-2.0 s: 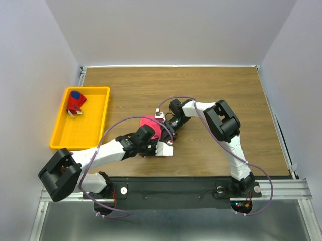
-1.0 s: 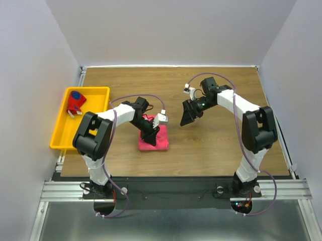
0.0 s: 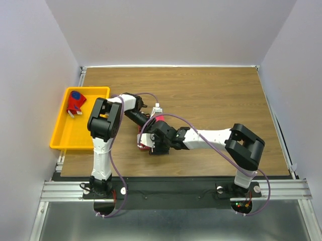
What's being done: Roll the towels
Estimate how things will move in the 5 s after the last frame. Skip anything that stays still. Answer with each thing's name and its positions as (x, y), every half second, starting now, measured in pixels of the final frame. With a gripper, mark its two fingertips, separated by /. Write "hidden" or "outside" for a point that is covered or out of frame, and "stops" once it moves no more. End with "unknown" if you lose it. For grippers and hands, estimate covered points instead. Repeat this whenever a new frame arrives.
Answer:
pink towel: (152, 133) (152, 135) (154, 140) (152, 143) (152, 144) (152, 144) (154, 143) stops
robot's left gripper: (155, 141)/(156, 142) (148, 131)/(149, 134) (130, 121)/(134, 130) (133, 130)/(136, 146) (151, 143)/(147, 159) (152, 144)/(149, 157) (154, 149)/(153, 152) (156, 148)/(156, 151) (157, 145)/(157, 147) stops
robot's right gripper: (158, 150)/(158, 139) (158, 144)/(158, 142) (161, 152)/(161, 150) (156, 153)/(157, 153) (156, 153)/(157, 153) (156, 152)/(157, 152) (157, 144)/(161, 145) (179, 114)/(186, 111) (185, 130)/(191, 120) (167, 149)/(169, 131) (163, 148)/(162, 139)

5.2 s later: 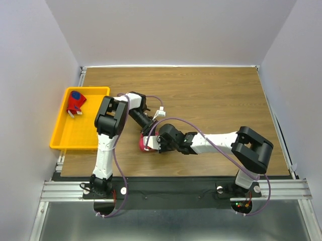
pink towel: (153, 142) (153, 142) (152, 143) (150, 143) (151, 145) (152, 147) (152, 150) (146, 150) (113, 119) (87, 95) (93, 97)
robot's left gripper: (155, 144)/(155, 144) (152, 133)/(151, 137) (125, 113)/(128, 120) (129, 129)/(131, 147) (149, 136)/(145, 153) (153, 143)/(148, 158) (153, 147)/(152, 149) (147, 144)/(148, 148) (107, 94)/(111, 96) (81, 94)/(86, 94) (90, 98)/(94, 99)
robot's right gripper: (162, 144)/(162, 142) (161, 141)/(161, 137) (162, 146)/(161, 142) (158, 148)/(157, 145) (159, 152)/(159, 151) (161, 153)/(160, 153) (161, 153)/(161, 153) (181, 129)/(184, 129) (186, 128)/(190, 126) (187, 132)/(191, 130) (187, 132)/(191, 130)

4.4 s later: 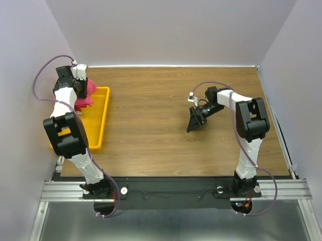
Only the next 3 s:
pink towel: (86, 94) (92, 97) (97, 99) (99, 100) (100, 101) stops
robot's left gripper: (81, 93)/(86, 94) (89, 98)/(94, 99) (95, 101)/(99, 101) (99, 101)/(103, 101) (98, 102)/(105, 102) (92, 99)/(107, 100) (100, 76)/(117, 82)

